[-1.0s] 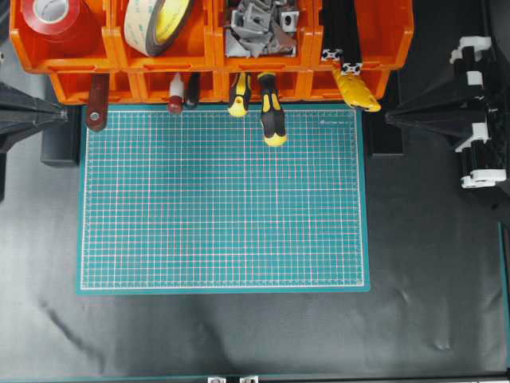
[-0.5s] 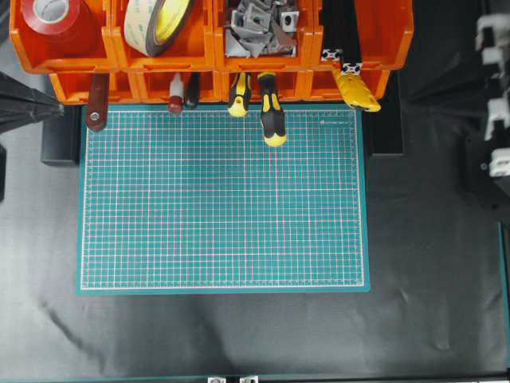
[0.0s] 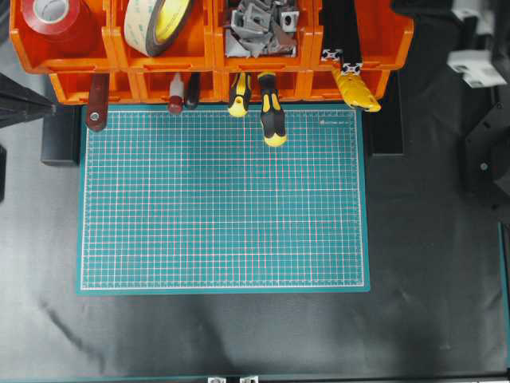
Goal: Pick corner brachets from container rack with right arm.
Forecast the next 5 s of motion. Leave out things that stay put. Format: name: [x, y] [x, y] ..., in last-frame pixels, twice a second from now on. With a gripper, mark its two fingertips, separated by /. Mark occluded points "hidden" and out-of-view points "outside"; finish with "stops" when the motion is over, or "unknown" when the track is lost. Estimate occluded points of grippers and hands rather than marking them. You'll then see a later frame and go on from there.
grey metal corner bracket: [257, 18] [257, 18] [257, 18] [257, 18] [254, 18] [253, 15] [252, 12] [257, 6] [289, 16] [317, 119] [296, 228]
grey metal corner bracket: [246, 25] [246, 25] [246, 25] [246, 25] [244, 24] [245, 22] [246, 20] [254, 12] [288, 21] [317, 133] [304, 245]
grey triangular corner bracket: [255, 6] [255, 6] [255, 6] [255, 6] [255, 6] [254, 5] [253, 4] hidden hidden [315, 108] [298, 219]
robot's left gripper: [69, 107]/[69, 114] [69, 106]/[69, 113] [69, 106]/[68, 113] [68, 106]/[68, 112] [69, 106]/[68, 112] [68, 105]/[68, 112] [68, 105]/[67, 111] [66, 104]/[65, 111] [66, 104]/[65, 110] [55, 102]/[55, 109] [41, 100]/[41, 107]
robot's right gripper: outside outside [284, 16]/outside [254, 31]/outside [238, 37]/outside [244, 27]/outside [252, 15]/outside outside outside [328, 160]/[318, 104] [304, 275]/[286, 232]

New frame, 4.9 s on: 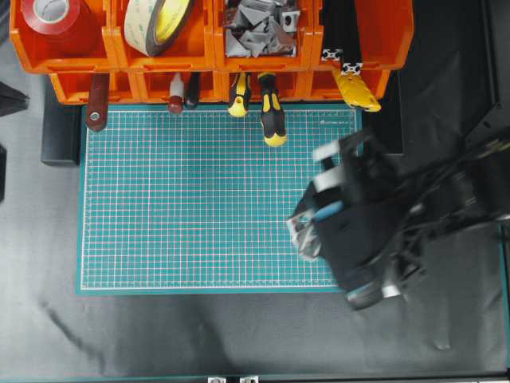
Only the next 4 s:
grey metal corner bracket: [301, 228] [271, 227] [241, 226] [228, 226] stops
grey metal corner bracket: [308, 245] [278, 244] [247, 243] [235, 243] stops
grey triangular corner bracket: [303, 219] [272, 216] [240, 213] [226, 207] [224, 199] [222, 191] stops
robot's left gripper: [42, 100]/[42, 107] [39, 100]/[39, 107] [39, 101]/[39, 108] [39, 101]/[39, 108] [39, 101]/[38, 107] [38, 100]/[38, 107] [22, 104]/[21, 111] [1, 114]/outside outside
robot's right gripper: [312, 270]/[293, 225] [262, 278]/[242, 245] [235, 261]/[218, 230] [236, 256]/[220, 224] [237, 265]/[213, 215] [251, 272]/[235, 216] [320, 271]/[304, 200] [447, 222]/[424, 146] [487, 174]/[471, 100]

